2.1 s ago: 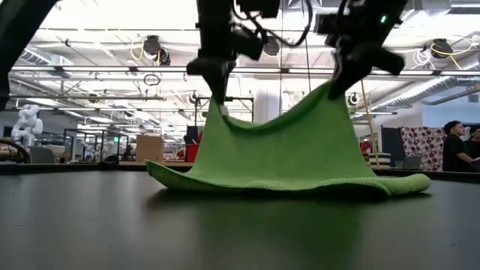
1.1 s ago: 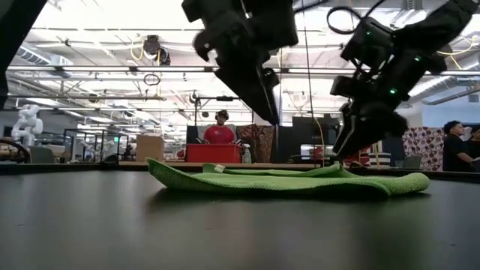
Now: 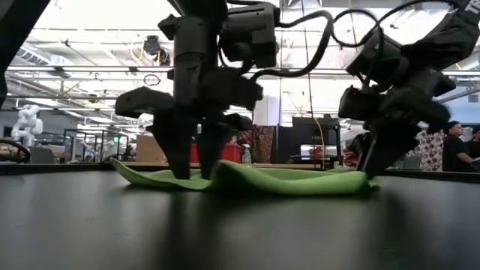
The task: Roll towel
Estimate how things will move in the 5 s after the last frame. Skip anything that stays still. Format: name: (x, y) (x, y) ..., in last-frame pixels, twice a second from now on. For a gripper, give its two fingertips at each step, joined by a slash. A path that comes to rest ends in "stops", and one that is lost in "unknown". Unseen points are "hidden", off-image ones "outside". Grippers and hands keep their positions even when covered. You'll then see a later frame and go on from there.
left gripper: (182, 181)/(208, 179) (194, 158)/(216, 157) (209, 149)/(230, 148) (224, 177)/(246, 175) (216, 178)/(240, 176) (207, 177)/(231, 175) (201, 177)/(227, 174) (194, 176)/(222, 174) (180, 175)/(211, 173) (158, 173)/(193, 172) (151, 171)/(186, 168)
right gripper: (367, 180)/(358, 173) (362, 171)/(352, 166) (358, 165)/(347, 161) (355, 174)/(345, 169) (348, 180)/(340, 176) (344, 178)/(340, 174) (342, 180)/(337, 175) (340, 181)/(335, 176) (352, 168)/(348, 165) (403, 157)/(399, 154) (382, 162)/(375, 158)

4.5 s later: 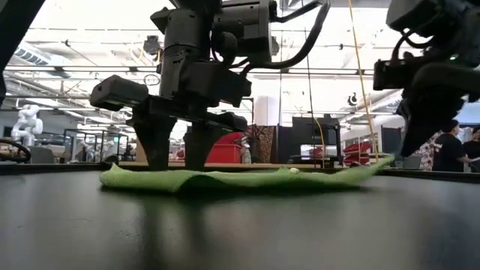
left gripper: (158, 173)/(193, 172) (151, 171)/(186, 168) (144, 169)/(178, 164) (137, 167)/(170, 160) (187, 157)/(200, 146) (182, 192)/(191, 184) (139, 182)/(145, 174) (107, 166)/(114, 154) (80, 157)/(89, 143) (92, 175)/(101, 164) (116, 181)/(120, 175)
right gripper: (403, 157)/(399, 154) (382, 162)/(375, 158) (361, 167)/(352, 163) (341, 172)/(328, 167) (332, 172)/(322, 167) (331, 173)/(323, 168) (354, 172)/(345, 168) (361, 173)/(353, 169) (367, 174)/(359, 170) (353, 169)/(346, 165) (330, 159)/(321, 155)

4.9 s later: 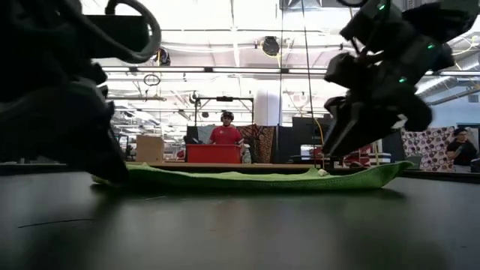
green towel: (249, 178) (239, 178) (229, 178) (226, 178) (234, 178) (239, 179) (242, 179) (236, 178) (214, 173) (227, 179) (256, 181)
left gripper: (122, 183)/(126, 176) (91, 174)/(97, 169) (61, 166)/(68, 162) (44, 169)/(51, 165) (48, 189)/(54, 183) (79, 191)/(86, 185) (94, 192)/(99, 185) (92, 185)/(96, 180) (62, 173)/(65, 168) (47, 160)/(53, 146) (94, 161)/(102, 148)
right gripper: (332, 157)/(323, 153) (320, 166)/(313, 162) (309, 175)/(303, 171) (304, 180)/(300, 177) (311, 181)/(307, 178) (313, 181)/(309, 178) (313, 181)/(309, 178) (313, 181)/(308, 178) (313, 180)/(309, 177) (318, 181)/(313, 177) (342, 170)/(333, 165)

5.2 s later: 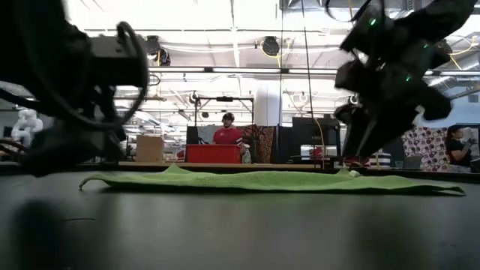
green towel: (271, 181) (276, 182) (282, 183) (287, 184) (287, 184) (287, 184) (287, 184) (287, 184) (289, 184) (291, 184) (293, 170)
left gripper: (114, 167)/(124, 158) (131, 171)/(140, 160) (148, 176)/(156, 163) (164, 180)/(172, 165) (137, 178)/(150, 161) (110, 173)/(130, 156) (85, 176)/(112, 157) (75, 191)/(101, 170) (100, 190)/(117, 175) (110, 190)/(116, 180) (124, 136)/(129, 128)
right gripper: (358, 163)/(345, 158) (396, 169)/(385, 163) (435, 176)/(424, 168) (474, 182)/(463, 173) (478, 181)/(470, 169) (478, 182)/(470, 166) (478, 188)/(465, 168) (478, 196)/(478, 177) (478, 197)/(478, 191) (478, 197)/(478, 192) (478, 134)/(475, 130)

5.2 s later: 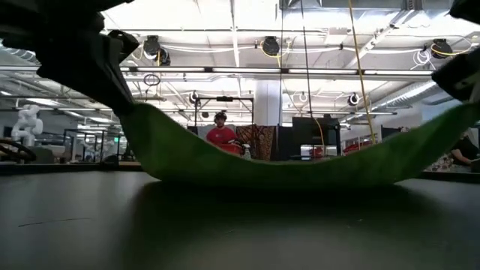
green towel: (294, 164) (294, 149) (294, 153) (291, 154) (290, 159) (290, 165) (289, 156) (291, 158) (290, 166) (290, 172) (290, 175)
left gripper: (129, 113)/(134, 106) (159, 120)/(163, 116) (184, 119)/(187, 116) (189, 122)/(193, 119) (185, 131)/(189, 128) (184, 139)/(188, 136) (192, 101)/(196, 98) (184, 118)/(188, 115) (183, 141)/(186, 138) (187, 149)/(191, 146) (188, 157)/(191, 155)
right gripper: (478, 107)/(473, 103) (443, 111)/(439, 106) (408, 114)/(404, 110) (390, 117)/(387, 114) (382, 126)/(378, 123) (380, 132)/(376, 129) (387, 96)/(382, 92) (390, 108)/(385, 104) (383, 136)/(379, 132) (379, 155)/(375, 152) (375, 160)/(371, 157)

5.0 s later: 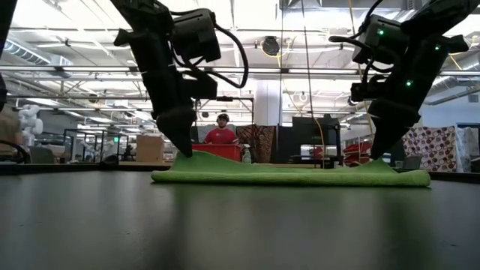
left gripper: (187, 157)/(191, 155) (191, 154)/(194, 152) (190, 164)/(193, 161) (190, 171)/(193, 169) (189, 169)/(192, 167) (191, 161)/(195, 158) (197, 156)/(200, 154) (210, 170)/(214, 167) (215, 183)/(219, 179) (221, 178)/(226, 172) (240, 161)/(244, 156)
right gripper: (374, 160)/(371, 157) (374, 159)/(370, 156) (364, 149)/(361, 146) (361, 155)/(357, 152) (373, 174)/(368, 170) (376, 175)/(371, 171) (376, 174)/(371, 170) (365, 166)/(361, 163) (376, 178)/(371, 175) (361, 177)/(356, 173) (365, 172)/(358, 167)

